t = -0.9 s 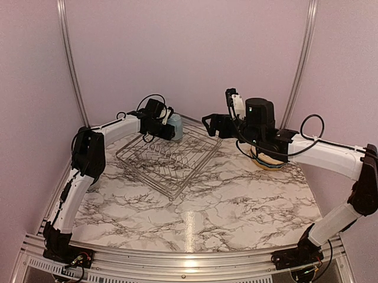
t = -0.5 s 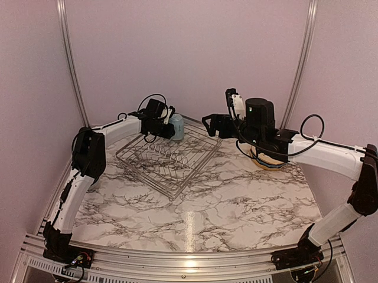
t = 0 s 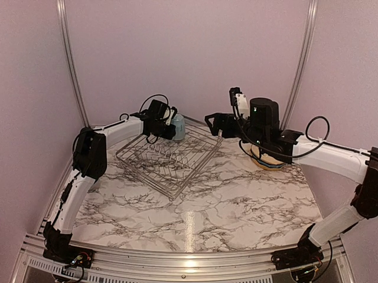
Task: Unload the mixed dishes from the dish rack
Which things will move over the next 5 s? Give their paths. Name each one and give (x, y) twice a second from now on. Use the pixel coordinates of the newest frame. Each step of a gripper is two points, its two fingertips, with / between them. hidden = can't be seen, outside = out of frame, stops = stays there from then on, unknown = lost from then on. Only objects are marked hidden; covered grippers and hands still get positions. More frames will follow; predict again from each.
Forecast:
light blue mug: (177, 127) (180, 128) (177, 125) (174, 111) (179, 114) (189, 113) (193, 121) (197, 120) (217, 118) (239, 119) (266, 134)
robot's left gripper: (171, 134)/(175, 135) (174, 136)/(177, 137) (171, 134)/(174, 134) (170, 118)/(173, 117) (177, 119)/(178, 117) (185, 121)/(185, 118) (189, 129)/(189, 127) (192, 130)/(192, 128) (194, 138)/(193, 127) (177, 136)/(186, 125) (155, 125)/(171, 118)
robot's right gripper: (206, 119)/(225, 118) (207, 120)/(227, 120) (207, 121)/(227, 120) (206, 122)/(226, 122) (197, 113)/(210, 117) (195, 122)/(201, 129) (198, 119)/(201, 123) (202, 118)/(202, 119) (212, 119)/(212, 120) (239, 116)/(240, 116) (260, 134)/(262, 134)

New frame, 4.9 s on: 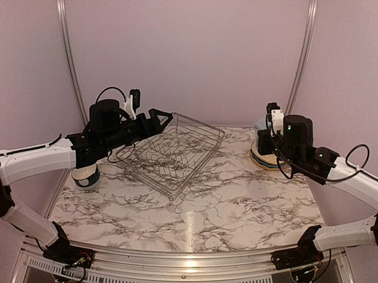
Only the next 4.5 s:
light blue mug: (265, 133) (270, 143) (269, 163) (268, 173) (269, 170) stops
robot's left gripper: (156, 124)/(172, 116) (151, 123)/(168, 117) (149, 122)/(167, 116) (149, 122)/(167, 117) (148, 123)/(167, 118) (146, 124)/(165, 120) (122, 101)/(143, 95) (69, 80)/(87, 69) (36, 81)/(52, 66) (37, 81)/(53, 67)
robot's right gripper: (259, 132)/(261, 131) (263, 137)/(265, 137) (262, 162)/(264, 162) (261, 173)/(262, 173) (260, 171)/(265, 170) (262, 160)/(271, 158) (268, 123)/(284, 122) (299, 91)/(319, 91) (331, 86)/(350, 89) (332, 86)/(352, 91)

